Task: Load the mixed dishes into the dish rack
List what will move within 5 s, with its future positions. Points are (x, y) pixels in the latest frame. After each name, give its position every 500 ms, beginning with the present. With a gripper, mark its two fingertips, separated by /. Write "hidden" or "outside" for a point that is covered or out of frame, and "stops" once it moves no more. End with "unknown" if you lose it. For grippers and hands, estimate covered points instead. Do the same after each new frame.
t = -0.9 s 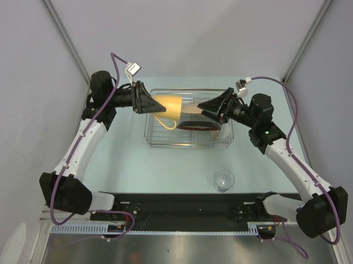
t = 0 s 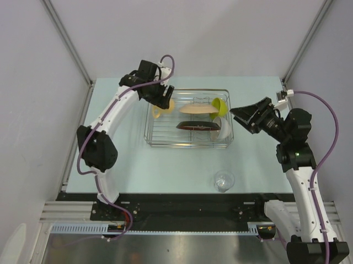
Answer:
clear drinking glass: (224, 180) (224, 180) (224, 180) (224, 180) (224, 180) (224, 180) (224, 180) (224, 180) (224, 180) (223, 179) (219, 174)
robot's left gripper: (155, 100)/(167, 107) (157, 103)/(168, 110) (158, 105)/(169, 111) (157, 103)/(169, 111) (156, 98)/(170, 106) (149, 72)/(167, 81) (138, 82)/(157, 93) (138, 86)/(157, 96) (137, 86)/(157, 97) (137, 89)/(156, 100) (137, 92)/(156, 102)
robot's right gripper: (231, 109)/(235, 116) (233, 112)/(237, 118) (234, 113)/(238, 120) (234, 115)/(238, 122) (234, 115)/(238, 123) (233, 120)/(241, 129) (218, 160)/(237, 165) (226, 176)/(245, 179) (230, 176)/(247, 180) (226, 176)/(236, 178) (228, 177)/(229, 177)

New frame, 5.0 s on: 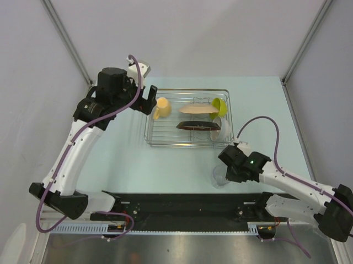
clear drinking glass: (221, 177) (203, 148) (184, 120) (179, 119) (175, 118) (174, 118) (169, 113) (160, 107) (157, 127) (159, 130) (159, 130)
robot's left gripper: (137, 91)/(156, 102) (153, 104)/(164, 109) (168, 117)/(167, 116) (173, 121)/(172, 122) (175, 119)/(174, 121) (175, 119)/(174, 120) (168, 114)/(169, 115) (150, 106)/(159, 112) (150, 124)/(159, 133) (155, 127)/(162, 136) (153, 121)/(164, 135)
robot's right gripper: (230, 178)/(230, 178) (209, 150)/(209, 150) (187, 123)/(187, 123) (184, 121)/(184, 121) (176, 121)/(177, 121) (175, 119)/(175, 120) (182, 114)/(183, 116) (211, 113)/(214, 116) (225, 118)/(229, 122) (229, 120)/(232, 123) (230, 121)/(233, 125)

